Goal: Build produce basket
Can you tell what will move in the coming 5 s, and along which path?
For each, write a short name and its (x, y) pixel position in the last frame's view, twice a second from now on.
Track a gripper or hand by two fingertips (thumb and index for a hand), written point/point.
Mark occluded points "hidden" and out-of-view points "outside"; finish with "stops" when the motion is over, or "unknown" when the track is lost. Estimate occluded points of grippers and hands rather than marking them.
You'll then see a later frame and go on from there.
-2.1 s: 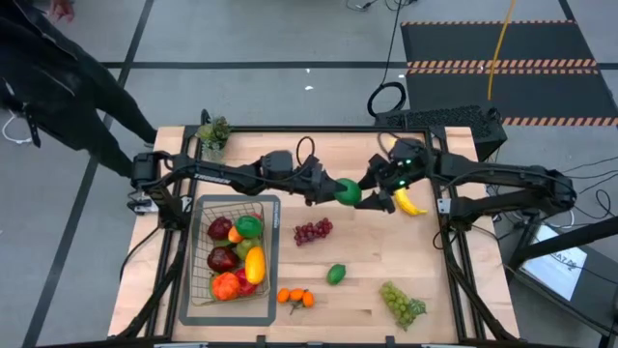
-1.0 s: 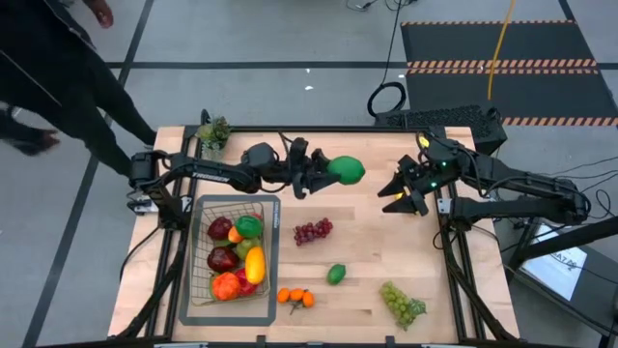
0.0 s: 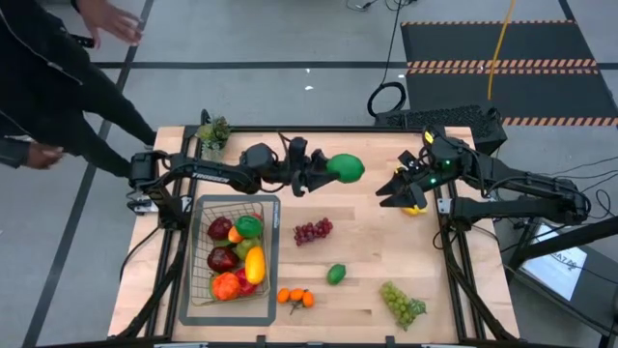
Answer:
large green lime: (345, 168) (346, 174) (334, 202) (308, 233) (262, 262) (239, 267) (234, 262) stops
hand on the left: (60, 149)/(60, 158) (44, 137)/(47, 145) (61, 103)/(66, 113) (59, 58)/(70, 71) (53, 30)/(70, 45) (90, 22)/(111, 39) (121, 38)/(137, 54) (140, 67)/(145, 82) (147, 65)/(149, 78) (145, 46)/(148, 59) (139, 52)/(140, 65)
hand on the right: (98, 46)/(135, 43) (101, 75)/(118, 79) (99, 44)/(108, 47) outside (132, 21)/(140, 23) (149, 21)/(160, 23) outside outside outside (217, 10)/(222, 7) outside
robot's left gripper: (345, 166)/(339, 176) (346, 177)/(339, 173) (343, 194)/(331, 195) (311, 231)/(301, 239) (258, 258)/(260, 268) (229, 260)/(237, 271) (228, 254)/(238, 265) (229, 250)/(246, 260) (248, 224)/(262, 229) (284, 186)/(290, 191) (285, 165)/(291, 170)
robot's right gripper: (381, 204)/(377, 195) (376, 196)/(375, 186) (375, 197)/(375, 192) (372, 195)/(372, 189) (373, 198)/(372, 191) (373, 199)/(373, 191) (371, 192)/(373, 184) (372, 193)/(373, 183) (375, 193)/(383, 183) (384, 188)/(399, 181) (384, 186)/(399, 186)

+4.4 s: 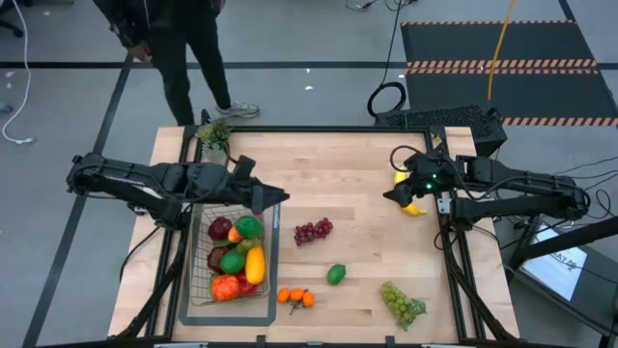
yellow banana: (405, 193) (405, 193) (405, 193) (405, 193) (403, 193) (399, 194) (387, 193) (365, 175) (353, 155) (349, 156) (342, 160)
hand on the left: (146, 45)/(150, 58) (140, 51)/(142, 63) (135, 56)/(134, 69) (129, 61)/(127, 74) (120, 22)/(115, 32) outside outside outside outside outside outside
robot's left gripper: (284, 191)/(290, 195) (284, 167)/(291, 172) (287, 173)/(290, 178) (284, 159)/(290, 165) (282, 157)/(289, 161) (281, 156)/(288, 159) (280, 157)/(288, 160) (277, 152)/(285, 153) (298, 149)/(310, 152) (331, 150)/(343, 155) (339, 151)/(348, 155)
robot's right gripper: (384, 195)/(397, 186) (384, 183)/(399, 182) (392, 194)/(410, 193) (399, 210)/(416, 199) (400, 211)/(413, 200) (398, 207)/(406, 201) (388, 212)/(393, 208) (364, 189)/(368, 186) (353, 176)/(355, 171) (353, 180)/(353, 174) (343, 187)/(344, 181)

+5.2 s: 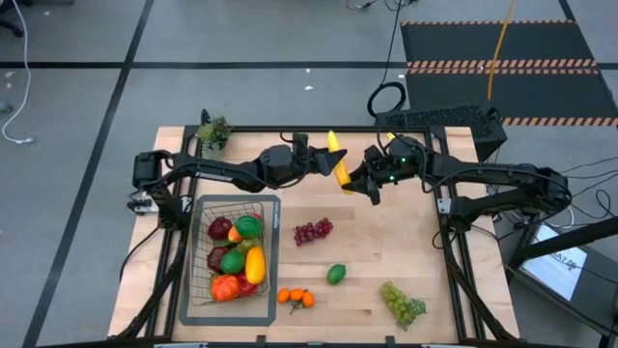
yellow banana: (338, 162) (331, 160) (324, 157) (300, 168) (265, 190) (235, 213) (238, 210) (247, 194) (257, 179) (260, 179) (253, 190)
robot's left gripper: (337, 148)/(346, 151) (339, 146)/(343, 147) (335, 142)/(338, 145) (313, 150)/(314, 152) (279, 176)/(279, 176) (252, 203)/(256, 200) (255, 200)/(257, 200) (264, 184)/(263, 189) (268, 174)/(265, 185) (271, 162)/(269, 174) (262, 183)/(263, 188)
robot's right gripper: (342, 186)/(343, 181) (342, 186)/(343, 180) (352, 187)/(350, 177) (364, 183)/(360, 172) (362, 180)/(359, 169) (362, 181)/(360, 171) (362, 181)/(360, 171) (362, 182)/(359, 171) (360, 173)/(360, 165) (359, 163)/(360, 164) (359, 153)/(361, 156)

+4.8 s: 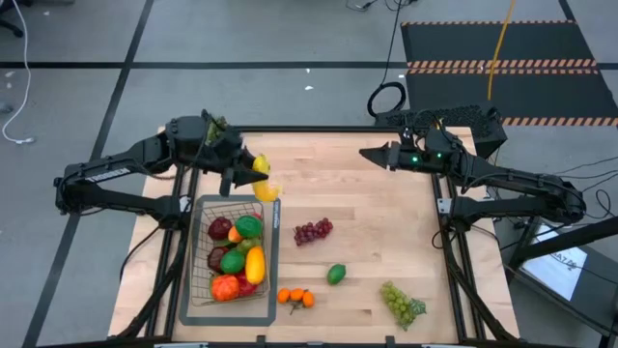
yellow banana: (262, 181) (241, 203) (220, 226) (214, 227) (213, 232) (225, 251) stops
green avocado: (248, 226) (243, 231) (238, 236) stops
robot's left gripper: (270, 167)/(268, 177) (250, 199)/(252, 204) (230, 211)/(229, 214) (207, 222)/(210, 225) (220, 217)/(224, 222) (236, 213)/(242, 222) (239, 215)/(242, 221) (242, 231)/(241, 233) (247, 225)/(247, 226) (255, 206)/(256, 210) (282, 203)/(282, 205)
robot's right gripper: (360, 152)/(362, 155) (358, 161)/(360, 163) (358, 163)/(360, 165) (358, 163)/(360, 164) (357, 163)/(359, 165) (357, 163)/(359, 165) (357, 164)/(359, 165) (357, 164)/(359, 165) (357, 167)/(359, 161) (357, 166)/(358, 162) (359, 205)/(359, 201)

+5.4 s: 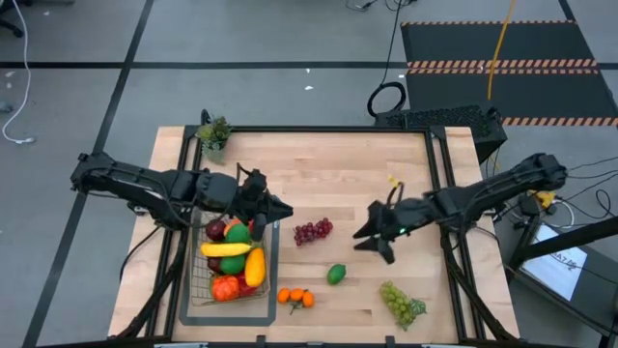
small green lime: (336, 275) (336, 275) (336, 275) (336, 275) (336, 275) (334, 272) (338, 257) (347, 217) (352, 186) (351, 176) (351, 171)
robot's left gripper: (293, 210)/(294, 213) (278, 215)/(279, 219) (274, 228)/(275, 233) (280, 233)/(280, 238) (290, 233)/(290, 238) (290, 233)/(291, 238) (290, 233)/(290, 238) (290, 216)/(290, 222) (267, 180)/(267, 185) (262, 183)/(263, 188) (262, 188)/(262, 194)
robot's right gripper: (355, 247)/(355, 238) (338, 275)/(333, 257) (342, 280)/(330, 258) (344, 281)/(331, 265) (341, 281)/(330, 264) (337, 278)/(331, 268) (340, 268)/(334, 256) (347, 214)/(344, 203) (352, 191)/(352, 176) (352, 178)/(351, 167) (351, 170)/(347, 169)

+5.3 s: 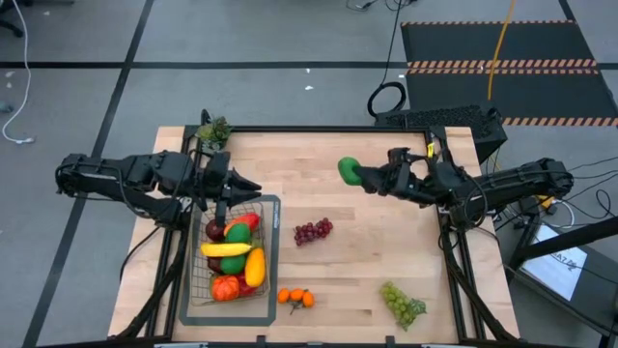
small green lime: (351, 171) (349, 174) (348, 173) (347, 171) (346, 171) (349, 216) (351, 230) (344, 234) (342, 234) (339, 235) (327, 239)
robot's left gripper: (262, 188)/(262, 194) (261, 191)/(262, 196) (262, 189)/(262, 194) (262, 189)/(263, 193) (270, 177)/(270, 182) (317, 204)/(316, 223) (348, 211)/(347, 243) (348, 226)/(343, 249) (347, 227)/(344, 244) (346, 229)/(343, 246) (327, 230)/(324, 246)
robot's right gripper: (353, 168)/(347, 170) (350, 171)/(346, 173) (348, 176)/(347, 170) (345, 177)/(349, 163) (345, 168)/(347, 159) (351, 215)/(347, 216) (349, 226)/(347, 230) (342, 230)/(341, 234) (340, 230)/(339, 234) (341, 227)/(339, 233) (351, 225)/(346, 229)

